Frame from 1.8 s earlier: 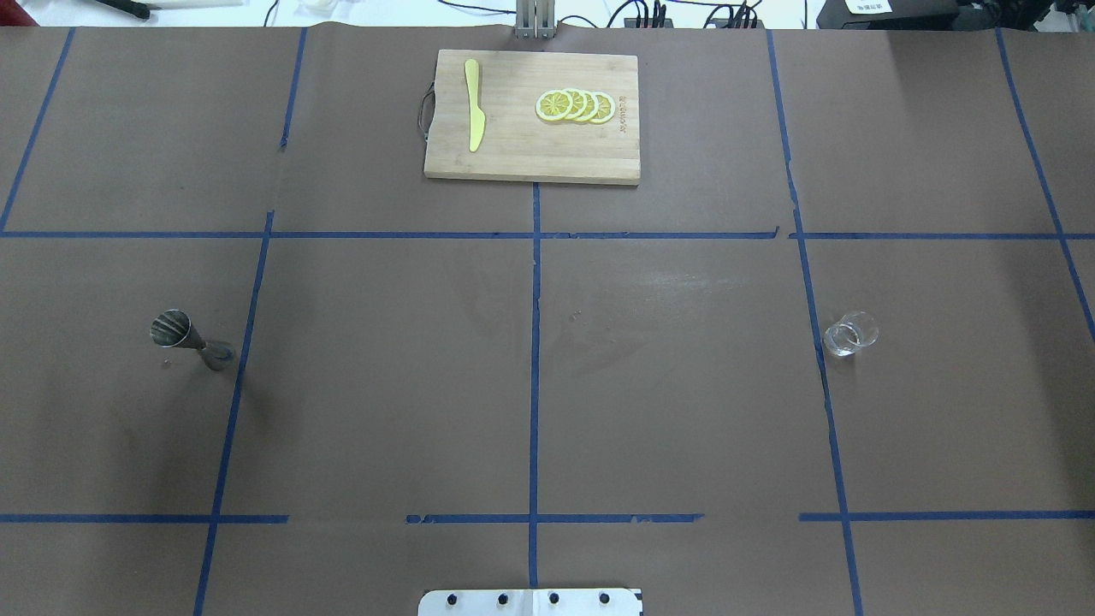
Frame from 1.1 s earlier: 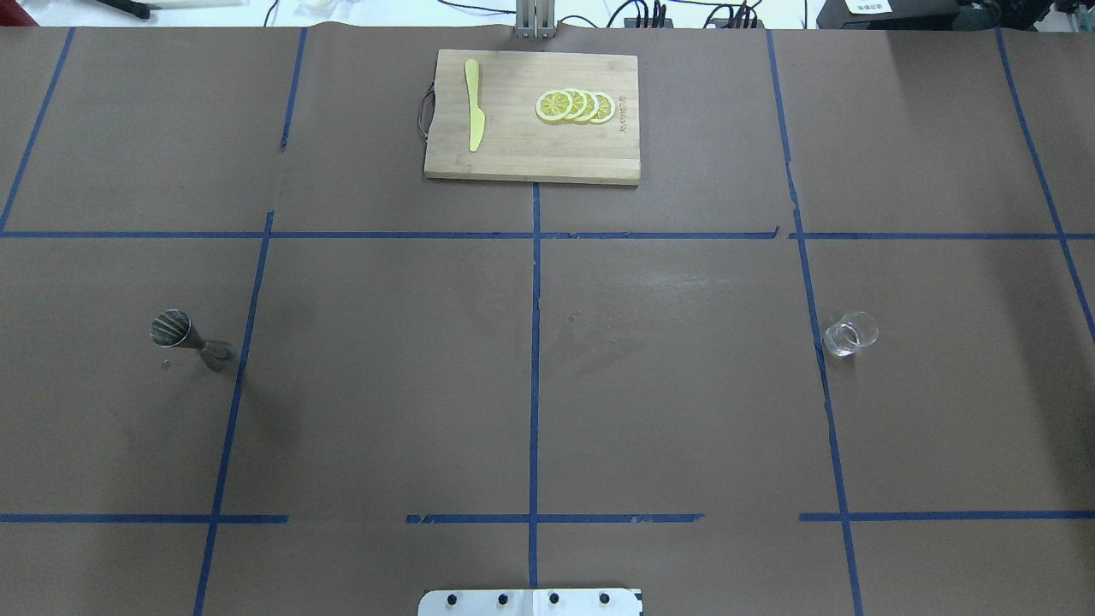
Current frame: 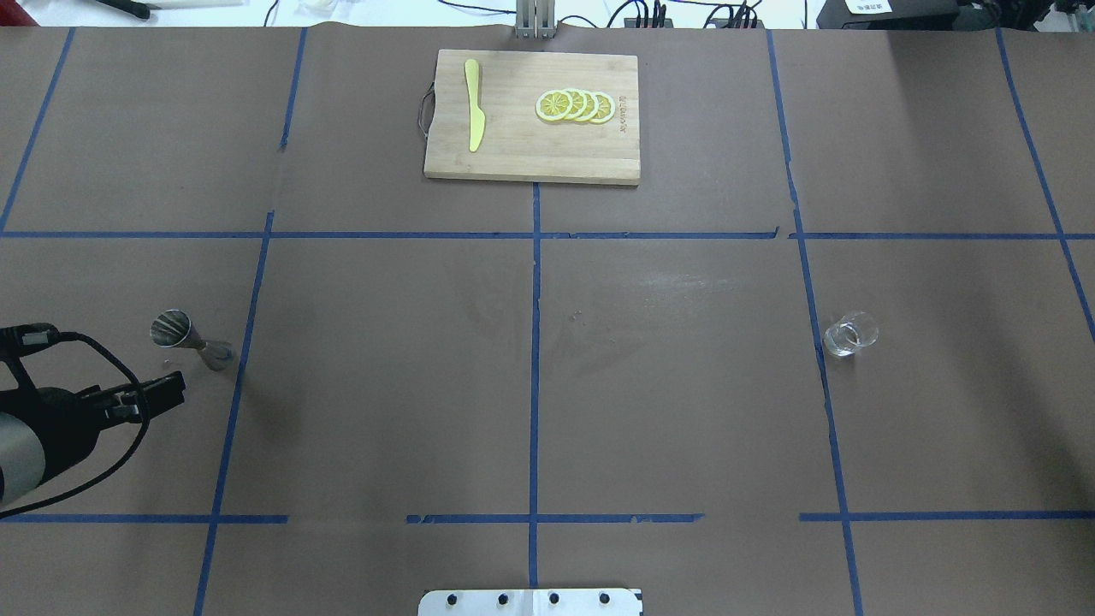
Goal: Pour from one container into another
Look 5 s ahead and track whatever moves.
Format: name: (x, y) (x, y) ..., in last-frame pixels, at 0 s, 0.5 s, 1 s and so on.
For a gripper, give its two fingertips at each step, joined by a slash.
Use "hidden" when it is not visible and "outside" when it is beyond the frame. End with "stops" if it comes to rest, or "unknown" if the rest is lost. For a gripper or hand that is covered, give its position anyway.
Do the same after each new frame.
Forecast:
steel double-cone jigger: (190, 339) (190, 339) (190, 339) (190, 339) (190, 339) (190, 339) (190, 339) (190, 339) (190, 339) (197, 329) (206, 316)
robot's left gripper: (103, 391)/(179, 379) (116, 387)/(190, 373) (147, 364)/(218, 352) (172, 352)/(239, 341) (169, 343)/(232, 334) (170, 340)/(227, 331) (179, 339)/(227, 331) (183, 335)/(223, 329) (189, 332)/(215, 327) (205, 322)/(221, 319) (213, 311)/(229, 308)
robot's right gripper: outside outside (1092, 253)/outside (1073, 291)/outside (1019, 309)/outside (983, 322)/(1061, 342) (978, 325)/(1055, 345) (977, 325)/(1055, 345) (976, 326)/(1053, 346) (958, 327)/(1034, 347) (896, 347)/(971, 362)

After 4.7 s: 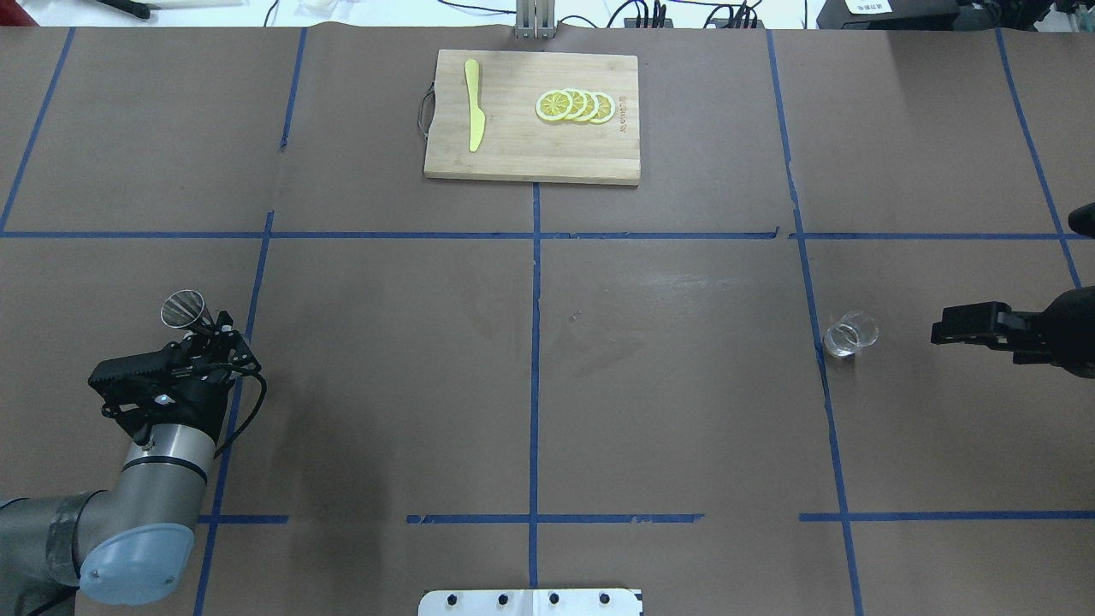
steel double-cone jigger: (202, 323) (210, 312) (227, 298) (255, 279) (279, 261) (282, 258) (282, 257) (278, 253) stops
robot's left gripper: (210, 317)/(226, 314) (215, 305)/(231, 303) (235, 299)/(251, 299) (269, 272)/(285, 276) (293, 255)/(308, 259) (295, 251)/(310, 255) (294, 251)/(310, 255) (289, 246)/(305, 249) stops
robot's right gripper: (933, 335)/(1009, 353) (878, 352)/(953, 363) (851, 354)/(922, 356) (862, 344)/(930, 340) (871, 335)/(939, 329) (840, 328)/(908, 322) (827, 326)/(893, 319) (823, 334)/(889, 323) (822, 339)/(886, 326) (809, 341)/(871, 327) (803, 334)/(864, 320)

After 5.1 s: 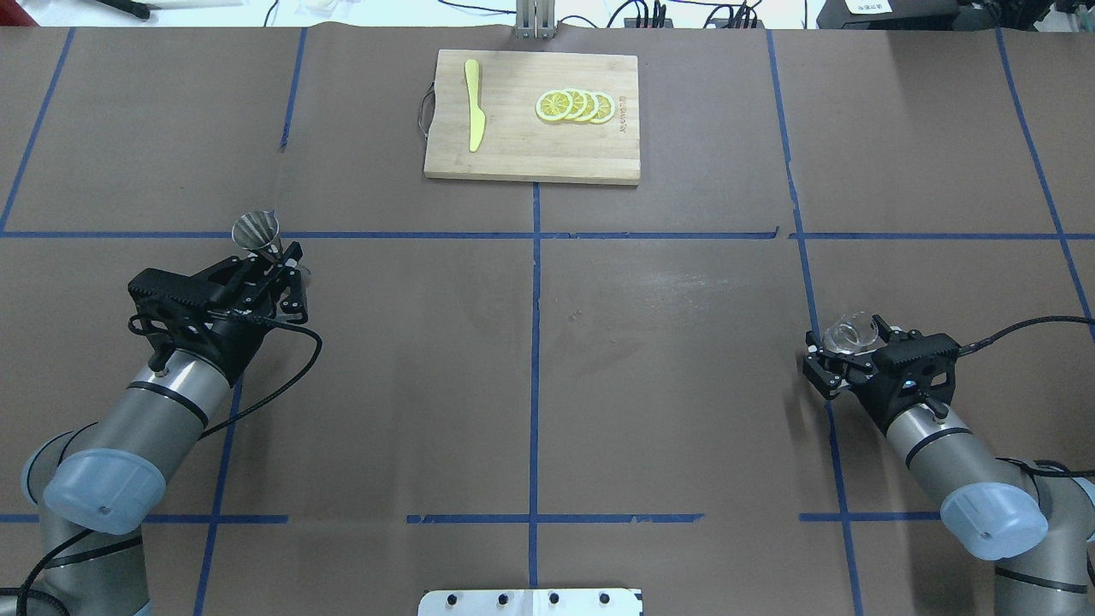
steel double-cone jigger: (274, 250) (274, 250) (278, 250) (284, 250) (354, 248) (446, 260) (488, 273) (522, 280) (547, 284) (559, 286) (571, 287)
small clear glass cup: (850, 334) (850, 334) (850, 331) (850, 327) (845, 295) (791, 260) (734, 234) (691, 219) (666, 212) hidden hidden
robot's left gripper: (282, 243)/(298, 246) (283, 243)/(298, 247) (286, 243)/(302, 247) (295, 242)/(311, 246) (365, 240)/(380, 244) (450, 258)/(465, 264) (494, 272)/(508, 277) (530, 281)/(544, 287) (552, 289)/(566, 297) (568, 294)/(582, 302) (576, 294)/(590, 301)
robot's right gripper: (806, 332)/(866, 317) (811, 329)/(871, 315) (815, 324)/(860, 313) (820, 315)/(851, 306) (817, 288)/(848, 273) (756, 257)/(786, 236) (694, 231)/(724, 204) (663, 223)/(693, 195) (643, 217)/(672, 187) (632, 212)/(660, 180) (629, 207)/(654, 173)

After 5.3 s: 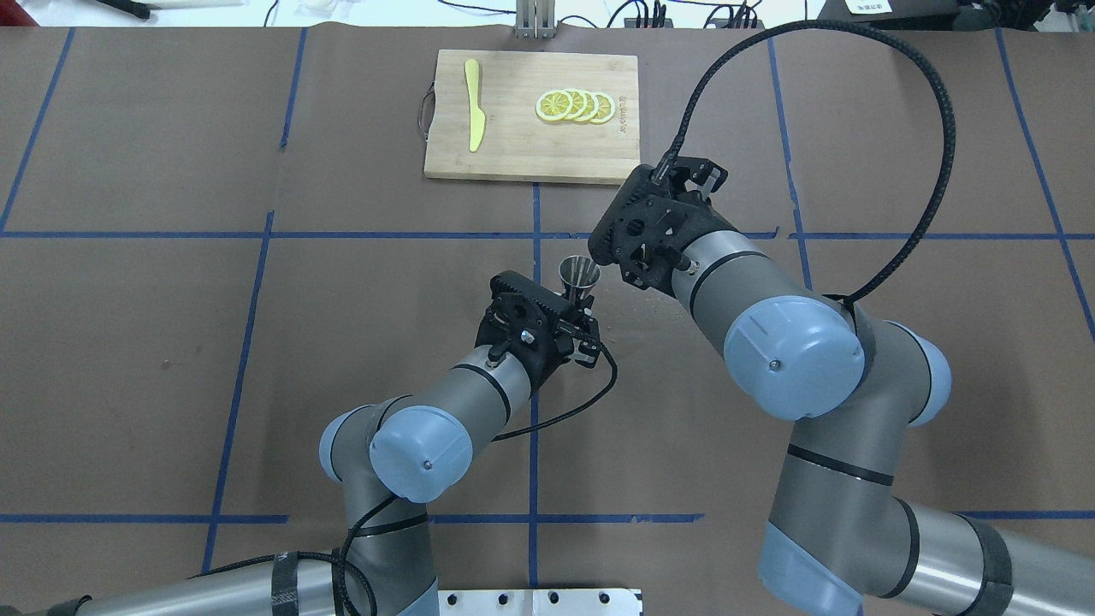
robot's right gripper: (623, 207)/(647, 172) (610, 221)/(631, 185) (602, 221)/(619, 183) (599, 226)/(613, 188) (601, 222)/(611, 185) (605, 218)/(614, 180) (611, 210)/(618, 173) (611, 209)/(618, 172) (606, 211)/(615, 175) (600, 213)/(615, 176) (594, 199)/(621, 165)

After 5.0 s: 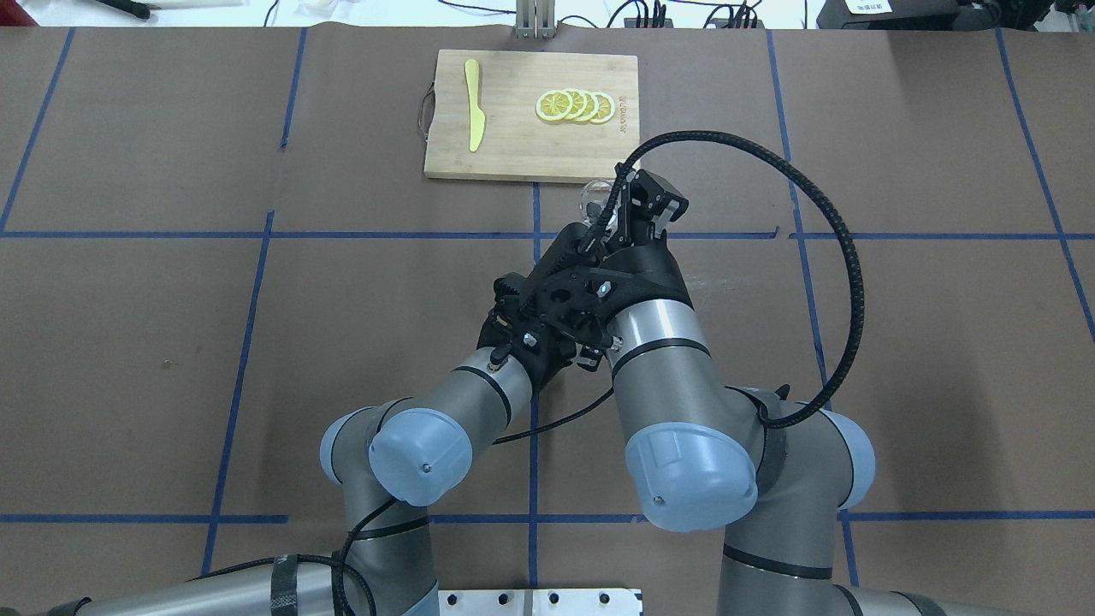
steel double-cone jigger: hidden hidden (555, 271) (463, 232) (351, 204) (241, 200) (170, 212) (154, 235) (167, 264) (176, 281) (185, 290)
small clear glass cup: (600, 204) (652, 180) (703, 158) (751, 167) (805, 200) (845, 219) (863, 218) (862, 223) (846, 241) (842, 257) (852, 266)
robot's left gripper: (579, 296)/(593, 304) (581, 288)/(595, 296) (561, 276)/(575, 284) (475, 236)/(489, 243) (351, 195)/(366, 202) (245, 199)/(261, 203) (170, 204)/(186, 204) (166, 231)/(181, 230) (178, 258)/(194, 257) (186, 277)/(202, 276) (193, 284)/(209, 284)
robot's right gripper: (594, 199)/(620, 165) (623, 174)/(661, 146) (676, 147)/(721, 134) (731, 150)/(774, 146) (768, 194)/(805, 200) (818, 214)/(853, 225) (827, 208)/(863, 217) (831, 214)/(869, 220) (814, 231)/(852, 236) (807, 246)/(843, 250) (823, 255)/(859, 257)

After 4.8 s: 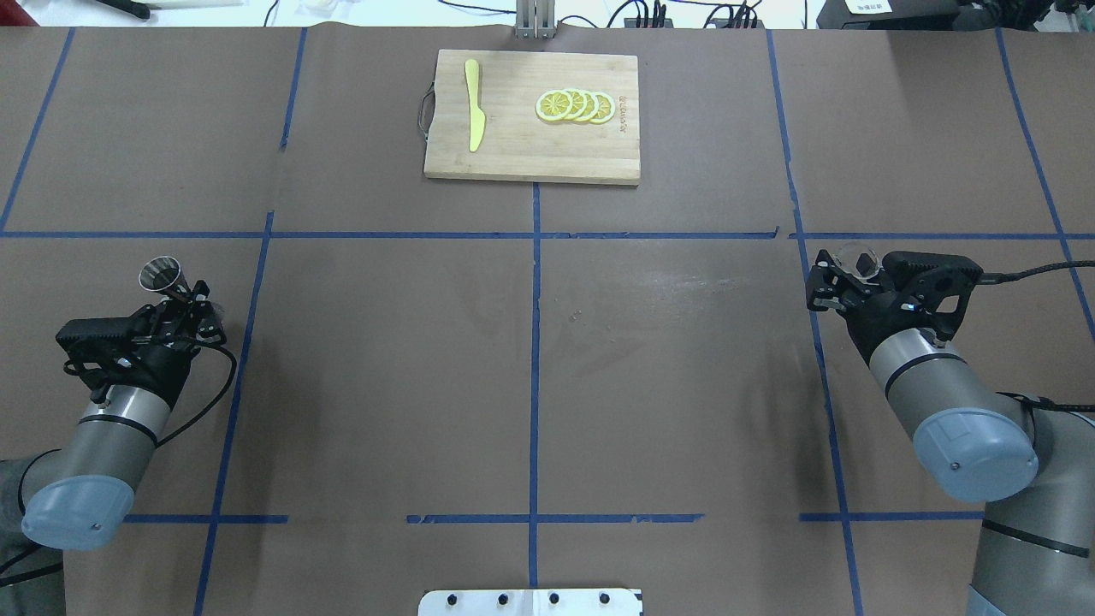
steel double-cone jigger: (181, 289) (194, 292) (206, 295) (208, 304) stops
small clear glass cup: (850, 265) (855, 267) (859, 269) (859, 269) (859, 269) (859, 269) (860, 276) (855, 307) (853, 321) (850, 332) (849, 335)
robot's left gripper: (190, 283)/(205, 283) (204, 287)/(219, 287) (214, 288)/(228, 287) (208, 288)/(232, 288) (193, 291)/(243, 290) (186, 303)/(250, 305) (161, 324)/(227, 334) (150, 332)/(215, 349) (144, 326)/(210, 345) stops
robot's right gripper: (819, 253)/(855, 256) (827, 257)/(862, 259) (829, 257)/(864, 259) (828, 257)/(864, 259) (828, 257)/(863, 259) (829, 256)/(864, 258) (830, 263)/(866, 265) (826, 297)/(861, 297) (824, 316)/(857, 315) stops

